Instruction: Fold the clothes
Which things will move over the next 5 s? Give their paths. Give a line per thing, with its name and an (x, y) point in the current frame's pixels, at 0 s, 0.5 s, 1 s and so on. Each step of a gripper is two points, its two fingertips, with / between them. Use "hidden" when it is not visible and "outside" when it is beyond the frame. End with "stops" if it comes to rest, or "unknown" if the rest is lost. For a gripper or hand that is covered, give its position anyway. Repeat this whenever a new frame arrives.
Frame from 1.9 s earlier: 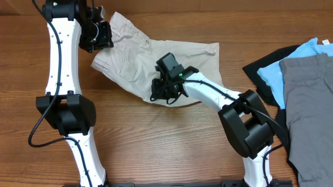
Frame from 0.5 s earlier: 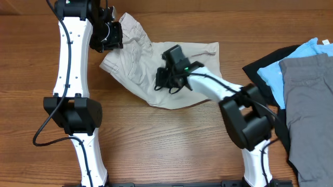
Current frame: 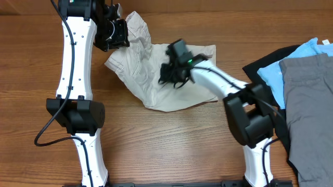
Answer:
beige shorts: (164, 69) (165, 70) (167, 71) (169, 72) (176, 71) (182, 70) (188, 71) (193, 73) (196, 76) (197, 78) (199, 79)
robot's left gripper: (127, 45)/(128, 45) (127, 45)/(128, 45) (130, 46)/(130, 46) (137, 48)/(138, 48) (143, 47)/(143, 47) (160, 43)/(161, 43) (169, 40)/(170, 40) (185, 48)/(187, 47) (193, 51)/(194, 51) (198, 51)/(198, 51) (199, 52)/(200, 52)
robot's right gripper: (163, 76)/(163, 76) (166, 49)/(166, 49) (153, 59)/(153, 59) (152, 60)/(155, 61) (210, 71)/(210, 71) (212, 91)/(212, 91) (211, 101)/(211, 101) (211, 102)/(211, 102) (211, 103)/(211, 103) (224, 99)/(224, 99) (227, 111)/(227, 111)

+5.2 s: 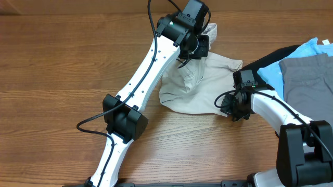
beige shorts: (199, 79) (200, 81) (200, 81) (200, 81) (200, 81) (202, 85) (208, 90) (210, 94) stops
robot's left gripper: (201, 53)/(201, 53) (206, 63)/(210, 62) (200, 57)/(217, 54) (177, 60)/(196, 59) (172, 62)/(191, 62) (169, 61)/(189, 61) stops
robot's right gripper: (227, 112)/(227, 112) (227, 112)/(227, 112) (230, 104)/(233, 106) (226, 85)/(238, 90) (226, 97)/(227, 97) (227, 112)/(227, 112) (227, 122)/(229, 123) (227, 79)/(232, 81) (238, 82)/(239, 82) (243, 87)/(243, 87) (246, 70)/(246, 70)

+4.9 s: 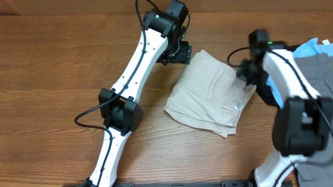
beige shorts: (210, 94) (210, 94) (210, 94) (210, 94) (210, 94) (201, 93) (174, 89) (163, 87) (163, 87) (163, 88) (160, 91)
robot's left gripper: (169, 61)/(187, 62) (169, 62)/(187, 62) (173, 61)/(190, 62) (188, 68)/(188, 68) (207, 100)/(208, 100) (190, 113)/(190, 113) (132, 82)/(144, 79) (125, 76)/(143, 71) (131, 96)/(155, 92) (131, 103)/(154, 100) (122, 104)/(146, 104)
robot's right gripper: (246, 79)/(246, 80) (239, 74)/(239, 74) (233, 81)/(238, 83) (275, 41)/(301, 57) (282, 44)/(307, 61) stops

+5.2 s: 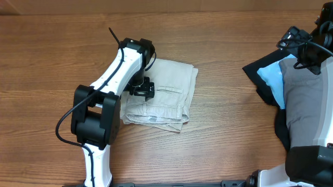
beige shorts: (158, 94) (158, 94) (158, 94) (158, 94) (158, 94) (158, 94) (158, 94) (158, 94) (159, 94) (147, 87) (117, 72)
robot's left gripper: (121, 98)/(145, 99) (120, 93)/(145, 95) (120, 100)/(146, 100) (116, 104)/(140, 101) (121, 105)/(144, 105) (119, 106)/(143, 105) (118, 108)/(141, 104) (118, 109)/(141, 106) (132, 107)/(138, 106) (130, 100)/(131, 100) (91, 81)/(91, 81)

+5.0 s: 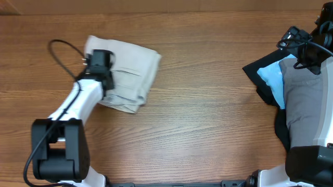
beige shorts: (121, 73) (77, 64) (63, 69) stops
robot's left gripper: (94, 82)/(95, 82) (46, 74)/(47, 74) (19, 78)/(45, 72) (50, 68)/(50, 68) (80, 80)/(80, 80) (65, 71)/(65, 71) (57, 93)/(57, 93) (55, 104)/(55, 104) (48, 103)/(48, 103) (45, 106)/(45, 106) (39, 76)/(56, 60)

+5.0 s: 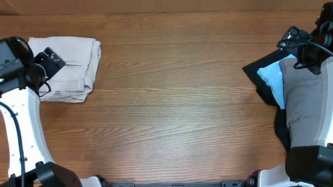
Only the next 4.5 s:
robot's right gripper: (282, 44)/(307, 61) (282, 44)/(307, 61) (280, 40)/(306, 57) (294, 91)/(330, 94) (293, 157)/(326, 151) (258, 118)/(285, 115) (242, 103)/(265, 100) (238, 103)/(261, 100) (232, 106)/(257, 103) (225, 111)/(252, 103)

